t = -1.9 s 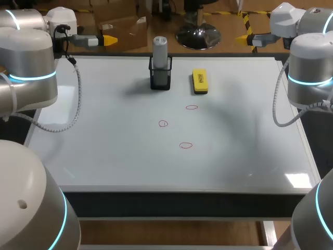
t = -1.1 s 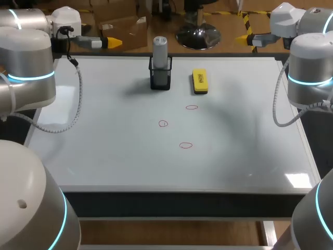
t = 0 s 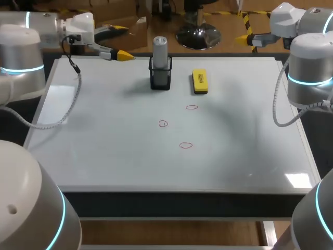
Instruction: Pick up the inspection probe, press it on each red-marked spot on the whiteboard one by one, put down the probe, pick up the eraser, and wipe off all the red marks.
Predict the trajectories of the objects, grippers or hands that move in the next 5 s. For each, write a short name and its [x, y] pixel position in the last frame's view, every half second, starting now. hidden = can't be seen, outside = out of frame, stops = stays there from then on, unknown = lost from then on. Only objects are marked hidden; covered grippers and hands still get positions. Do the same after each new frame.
grey cylindrical inspection probe: [160, 61] [160, 61] [160, 61] [160, 61] [160, 61] [158, 58] [156, 51] [156, 41] [147, 34] [125, 35] [109, 43]
robot's left gripper: [130, 41] [145, 47] [158, 50] [166, 51] [168, 49] [164, 47] [165, 39] [167, 27] [157, 19] [132, 21] [114, 31]

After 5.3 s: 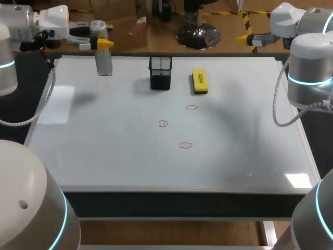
robot's right gripper: [252, 28] [252, 28] [245, 38] [235, 47] [231, 47] [230, 46] [223, 54] [216, 63] [212, 72] [207, 73] [205, 77]

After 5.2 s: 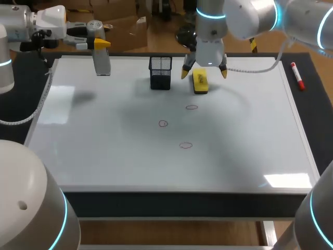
grey cylindrical inspection probe: [99, 48] [99, 48] [99, 48] [99, 48] [99, 48] [99, 48] [99, 48] [99, 48] [99, 48] [106, 61] [113, 73]
yellow whiteboard eraser: [200, 81] [200, 81] [200, 81] [206, 80] [221, 74] [238, 77] [249, 83] [251, 85] [252, 87] stops
robot's left gripper: [105, 35] [105, 35] [105, 35] [105, 35] [105, 35] [105, 35] [105, 35] [105, 35] [105, 35] [107, 46] [119, 60]
robot's right gripper: [204, 78] [202, 79] [203, 81] [203, 80] [221, 73] [242, 76] [253, 85] stops

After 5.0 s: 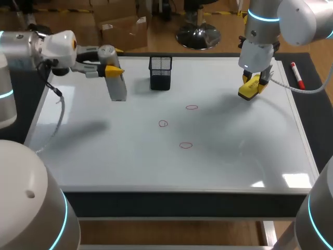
grey cylindrical inspection probe: [113, 73] [128, 82] [142, 91] [154, 97] [159, 98] [162, 100] [162, 101] [161, 101] [152, 100] [129, 105] [105, 114]
robot's left gripper: [119, 60] [140, 75] [155, 83] [163, 84] [169, 87] [170, 89] [171, 89] [171, 89] [161, 86] [136, 91] [110, 99]

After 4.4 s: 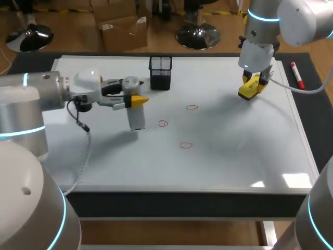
grey cylindrical inspection probe: [134, 103] [109, 112] [86, 120] [83, 121] stops
yellow whiteboard eraser: [252, 87] [252, 87] [252, 87] [252, 87] [242, 89] [212, 96] [188, 104] [179, 107] [169, 111] [161, 115] [155, 120]
robot's left gripper: [142, 89] [116, 97] [93, 105] [86, 107] stops
robot's right gripper: [254, 87] [254, 87] [254, 87] [254, 87] [249, 88] [215, 95] [185, 105] [172, 110] [171, 110] [158, 115] [152, 119]

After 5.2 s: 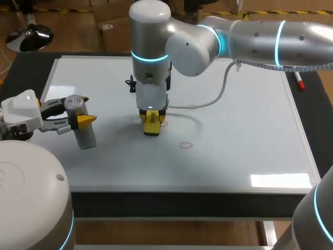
yellow whiteboard eraser: [152, 121] [157, 122] [166, 121] [173, 116] [181, 113] [188, 111] [207, 106] [239, 105] [261, 109] [264, 110] [266, 111]
robot's right gripper: [153, 120] [158, 122] [168, 123] [174, 116] [185, 110] [186, 110] [209, 104] [244, 105] [266, 110] [269, 111] [270, 111]

